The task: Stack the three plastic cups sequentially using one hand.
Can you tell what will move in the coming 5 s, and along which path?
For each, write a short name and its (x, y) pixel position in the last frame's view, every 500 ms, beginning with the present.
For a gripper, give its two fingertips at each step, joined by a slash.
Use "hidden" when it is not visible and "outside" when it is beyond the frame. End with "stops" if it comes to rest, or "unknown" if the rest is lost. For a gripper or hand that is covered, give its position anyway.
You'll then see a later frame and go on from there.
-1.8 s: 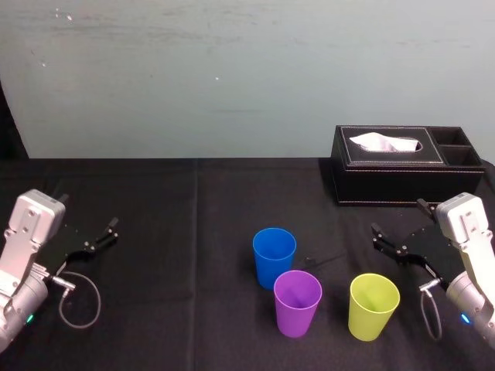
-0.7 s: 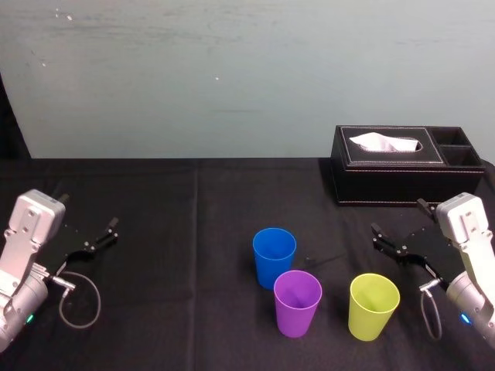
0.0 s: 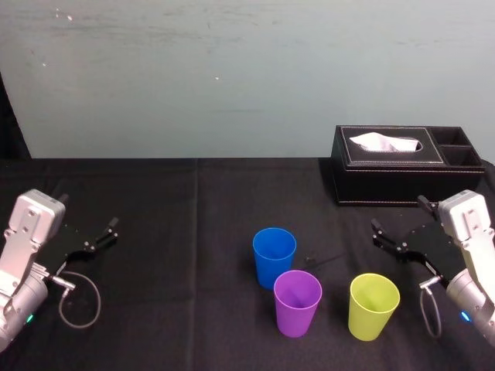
robot's right gripper: (377, 218)/(420, 197) (413, 237)/(457, 219) (432, 309)/(471, 284) (403, 352)/(438, 321) (379, 339)/(414, 312) (363, 323)/(398, 298) (352, 311)/(388, 286) (343, 306)/(379, 282) (338, 305)/(374, 282) (340, 301)/(376, 278) (342, 305)/(378, 282)

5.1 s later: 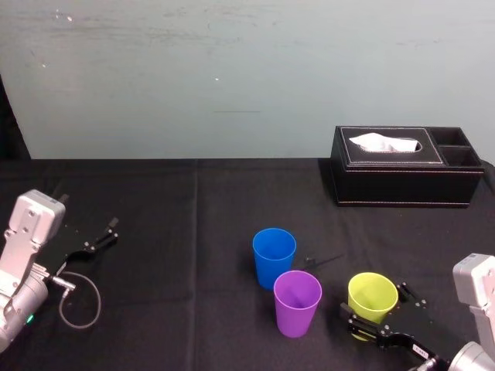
lime green plastic cup: (371, 305) (372, 305) (372, 302) (353, 251) (331, 210) (302, 212) (289, 214) (285, 217) (282, 221) (280, 224) (279, 225)
robot's right gripper: (342, 305)/(379, 282) (344, 303)/(376, 283) (347, 293)/(374, 276) (343, 229)/(371, 213) (301, 202)/(327, 187) (272, 210)/(297, 194) (264, 213)/(289, 194) (261, 216)/(286, 197) (259, 220)/(283, 202) (256, 223)/(281, 204) (255, 224)/(280, 204)

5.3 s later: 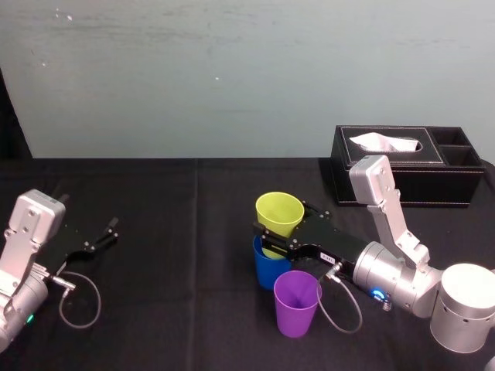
lime green plastic cup: (278, 225) (274, 252) stops
robot's right gripper: (255, 224)/(280, 204) (252, 228)/(285, 202) (261, 228)/(294, 201) (299, 267)/(333, 238) (329, 323)/(361, 291) (309, 340)/(341, 305) (293, 329)/(325, 296) (285, 322)/(317, 291) (278, 315)/(311, 285) (277, 314)/(310, 283) (281, 309)/(305, 287)

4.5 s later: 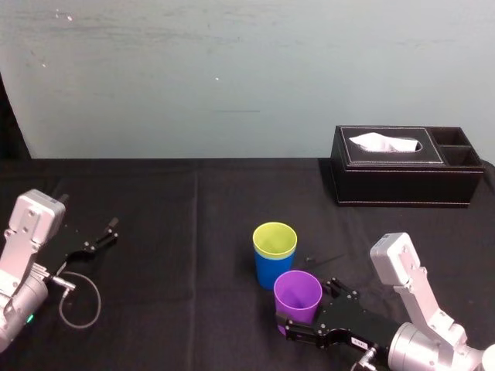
purple plastic cup: (297, 303) (299, 298) (300, 292) (295, 253) (285, 216) (281, 213) (278, 220) (277, 233) (275, 247) stops
robot's right gripper: (277, 314)/(310, 283) (281, 309)/(305, 287) (285, 294)/(309, 271) (278, 249)/(302, 226) (270, 218)/(295, 198) (264, 217)/(288, 196) (264, 224)/(288, 204) (265, 227)/(288, 207) (261, 230)/(293, 203) (275, 207)/(310, 183) (333, 195)/(375, 180)

